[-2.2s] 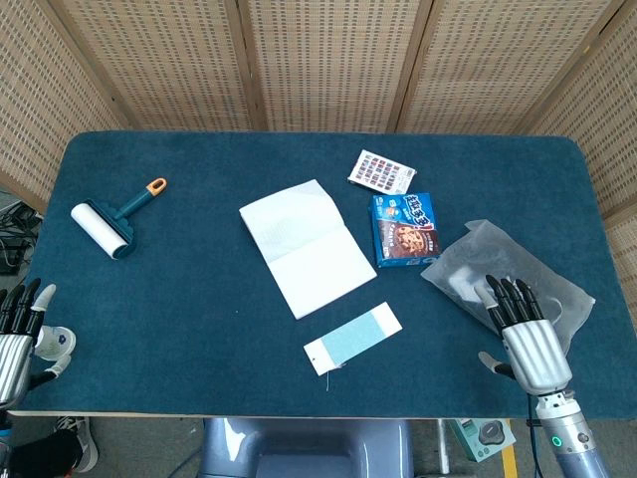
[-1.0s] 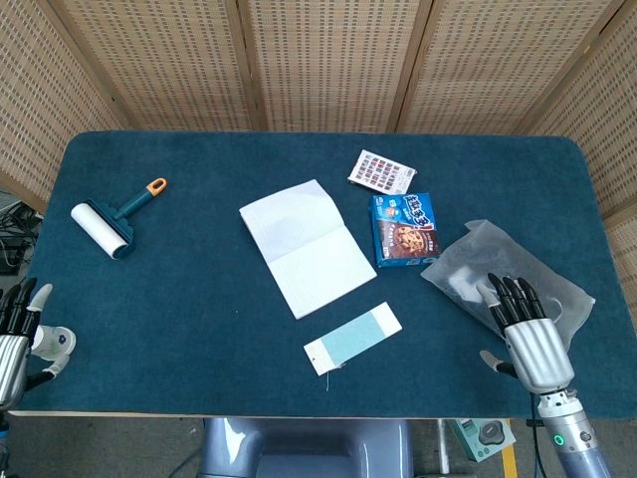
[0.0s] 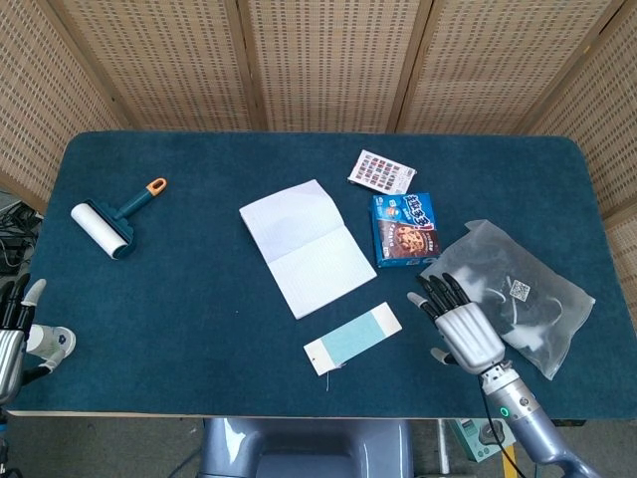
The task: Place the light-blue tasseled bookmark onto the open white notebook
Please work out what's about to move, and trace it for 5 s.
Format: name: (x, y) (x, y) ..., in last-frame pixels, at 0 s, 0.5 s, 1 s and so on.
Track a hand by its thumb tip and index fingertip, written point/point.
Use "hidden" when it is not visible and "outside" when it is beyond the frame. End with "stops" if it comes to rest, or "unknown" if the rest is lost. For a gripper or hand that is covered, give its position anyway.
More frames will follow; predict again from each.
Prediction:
light-blue tasseled bookmark: (352, 339) (352, 339) (352, 339) (352, 339) (352, 339) (352, 339) (352, 339) (352, 339) (352, 339) (346, 335) (340, 328)
right robot hand: (432, 351)/(408, 295) (403, 352)/(374, 305) (376, 356)/(346, 316) (369, 351)/(338, 311) (366, 350)/(337, 309) (365, 352)/(337, 312) (365, 354)/(337, 314) (364, 353)/(337, 315) (362, 353)/(334, 316) (357, 348)/(330, 312) (351, 343)/(325, 305)

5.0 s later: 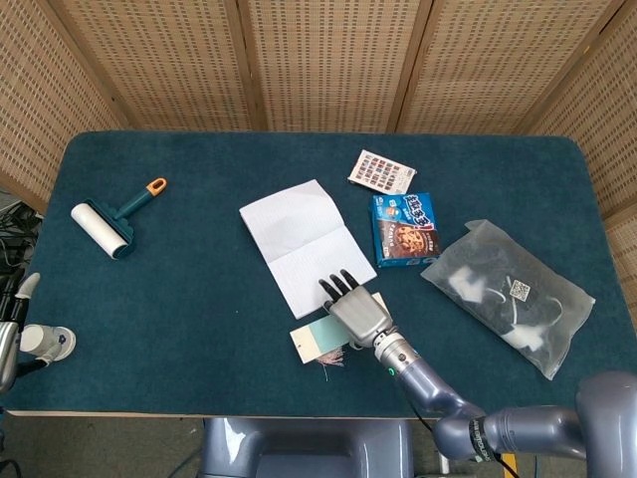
light-blue tasseled bookmark: (340, 328) (324, 311) (310, 291) (303, 271) (305, 255) (303, 252) (302, 245) stops
right robot hand: (351, 343)/(325, 305) (335, 327)/(308, 289) (321, 307)/(293, 269) (313, 285)/(285, 249) (313, 268)/(285, 235) (311, 264)/(284, 232) (309, 257)/(284, 227) (308, 261)/(275, 221) (309, 274)/(275, 237) (319, 283)/(287, 248) (319, 284)/(289, 252)

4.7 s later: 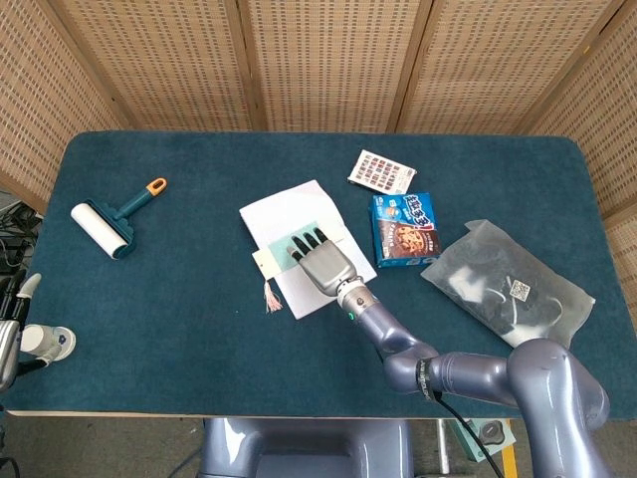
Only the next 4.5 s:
light-blue tasseled bookmark: (299, 246) (299, 246) (299, 247) (301, 248) (305, 252) (310, 256) stops
right robot hand: (320, 283)/(289, 249) (318, 285)/(289, 255) (317, 287)/(287, 258) (316, 290)/(287, 261) (319, 295)/(291, 266) (325, 299)/(296, 271) (327, 301)/(298, 271) (327, 300)/(297, 270) (326, 298)/(295, 266) (329, 296)/(294, 247)

